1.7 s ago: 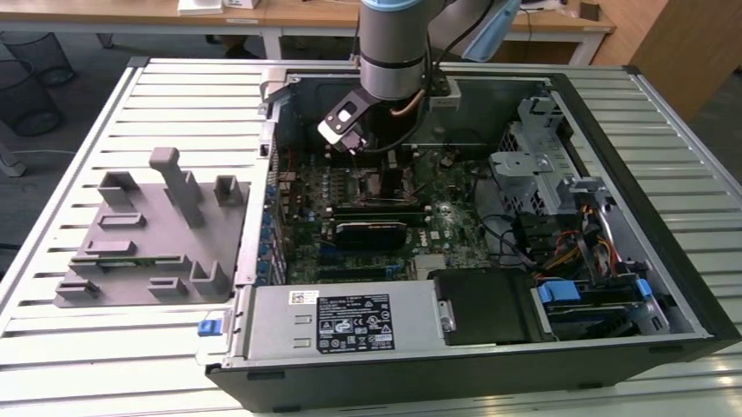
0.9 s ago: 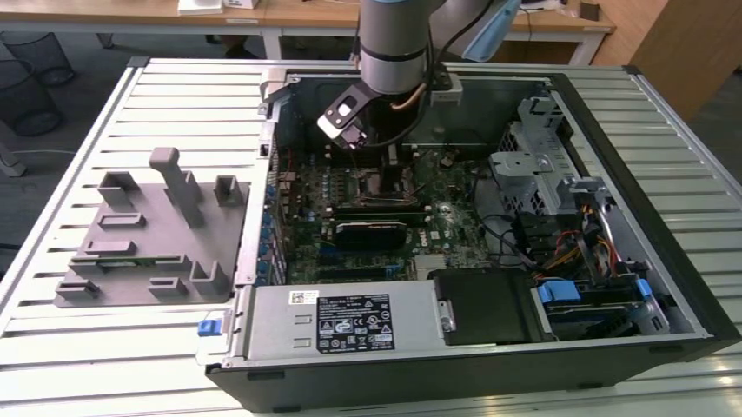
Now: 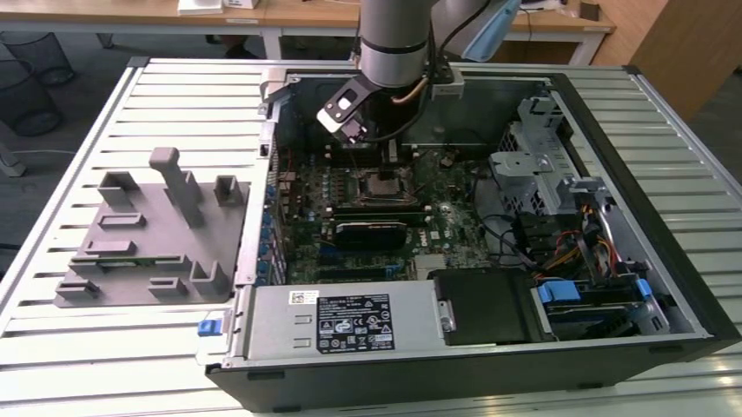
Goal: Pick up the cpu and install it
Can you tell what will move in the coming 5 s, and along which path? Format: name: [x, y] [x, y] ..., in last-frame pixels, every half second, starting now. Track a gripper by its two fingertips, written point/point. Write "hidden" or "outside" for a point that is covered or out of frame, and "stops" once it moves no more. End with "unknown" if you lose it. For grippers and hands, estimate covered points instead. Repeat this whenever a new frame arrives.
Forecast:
gripper: [385, 183]/[385, 181] [385, 179]/[385, 178] [385, 176]/[385, 175] [385, 174]/[385, 173] [386, 171]/[386, 171] [386, 169]/[386, 169] [386, 167]/[386, 167] [386, 162]/[386, 162] [386, 162]/[386, 161] [387, 167]/[387, 166] [391, 167]/[391, 166]

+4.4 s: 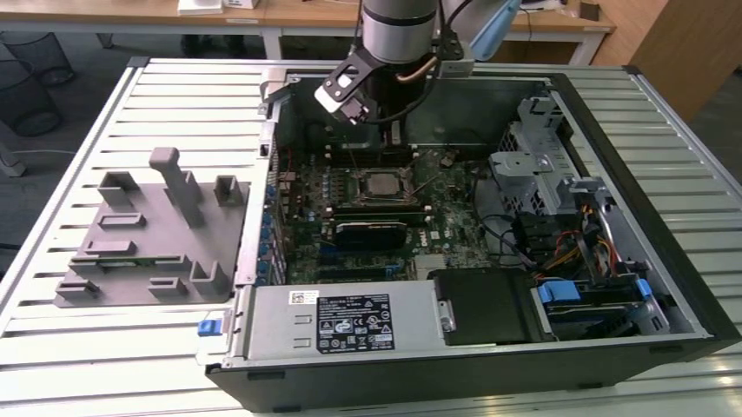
gripper: [387, 166]/[387, 166] [390, 167]/[390, 166] [392, 165]/[392, 164] [393, 160]/[393, 160] [393, 162]/[393, 162] [396, 162]/[396, 162] [399, 162]/[399, 162] [402, 162]/[402, 162] [406, 162]/[406, 162] [410, 162]/[410, 162] [415, 162]/[415, 162]

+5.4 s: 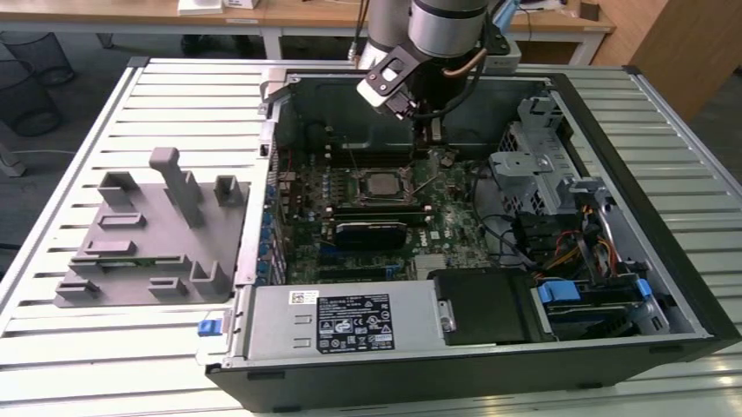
gripper: [418, 162]/[418, 162] [422, 162]/[422, 162] [427, 162]/[427, 161] [432, 161]/[432, 161] [437, 160]/[437, 160] [441, 160]/[441, 160] [444, 160]/[444, 160] [447, 161]/[447, 161] [447, 164]/[447, 164] [445, 168]/[444, 167] [434, 169]/[434, 169]

